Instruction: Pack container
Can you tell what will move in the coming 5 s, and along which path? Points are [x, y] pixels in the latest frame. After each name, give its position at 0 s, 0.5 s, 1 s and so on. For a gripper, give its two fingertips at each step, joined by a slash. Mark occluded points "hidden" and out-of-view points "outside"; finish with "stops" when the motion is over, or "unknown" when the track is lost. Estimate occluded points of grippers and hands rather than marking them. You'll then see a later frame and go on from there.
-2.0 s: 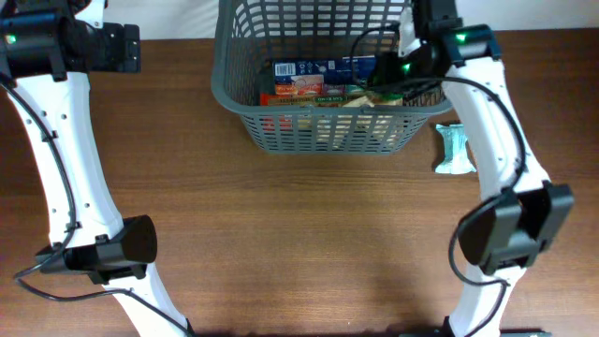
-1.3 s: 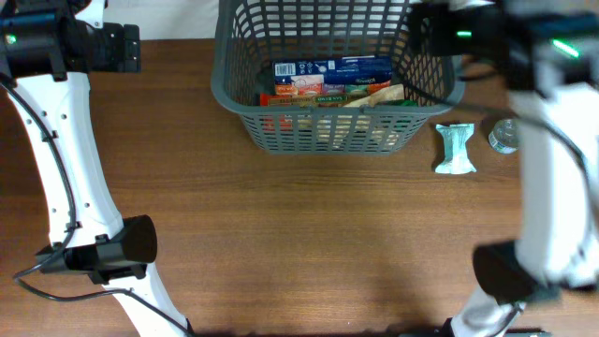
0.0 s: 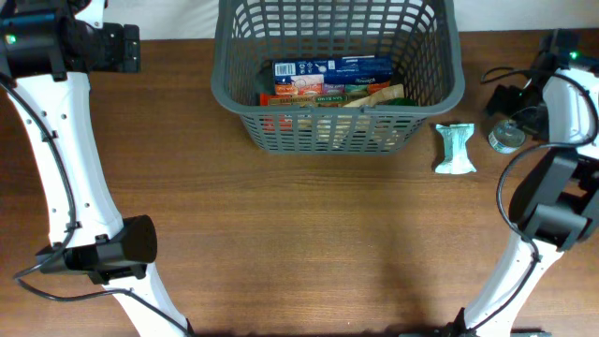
small tin can: [506, 137] [506, 137] [506, 137] [500, 147] [548, 39] hidden [360, 82] [329, 97] [326, 95] stops
robot's right gripper: [491, 118]/[530, 137] [497, 119]/[535, 139] [488, 128]/[518, 145] [490, 142]/[510, 153] [540, 23]/[574, 37] [389, 29]/[420, 30] [348, 79]/[373, 79] [341, 82]/[379, 82] outside [496, 100]/[535, 121] [452, 134]/[485, 145]

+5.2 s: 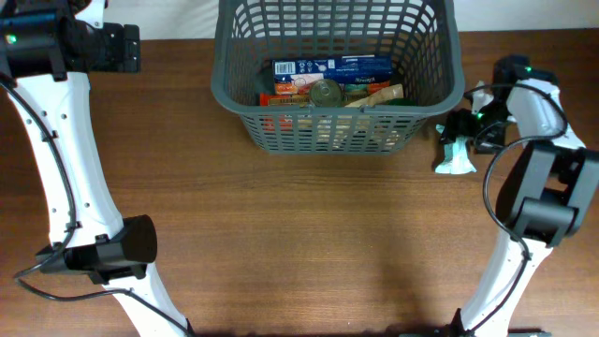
light teal packet: [455, 149] [464, 153] [407, 107] [350, 62] [317, 67] [301, 105] [294, 120] stops
robot's right gripper: [442, 142]/[471, 150] [460, 152]/[464, 153] [511, 23]/[514, 23] [359, 29]/[360, 28] [299, 78]/[300, 77] [294, 83]/[329, 60] [494, 25]/[570, 28] [520, 34]/[588, 53] [590, 5]/outside [507, 192]/[573, 205] [432, 221]/[477, 227]

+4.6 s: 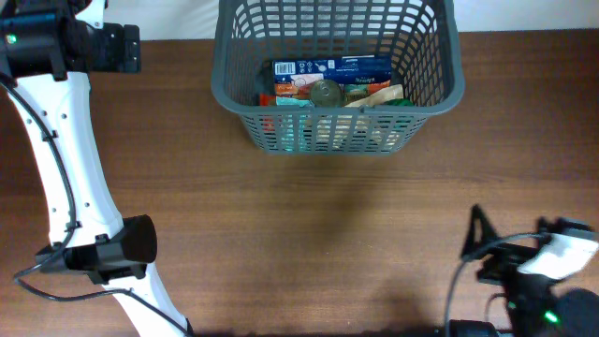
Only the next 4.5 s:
robot's left gripper: [64, 46]/[129, 49] [64, 46]/[129, 49] [64, 46]/[129, 49] [65, 47]/[130, 50] [92, 162]/[157, 167] [65, 191]/[141, 181] [135, 199]/[193, 197] [149, 208]/[202, 207] stops
robot's right gripper: [476, 205]/[534, 216] [427, 225]/[471, 230] stops

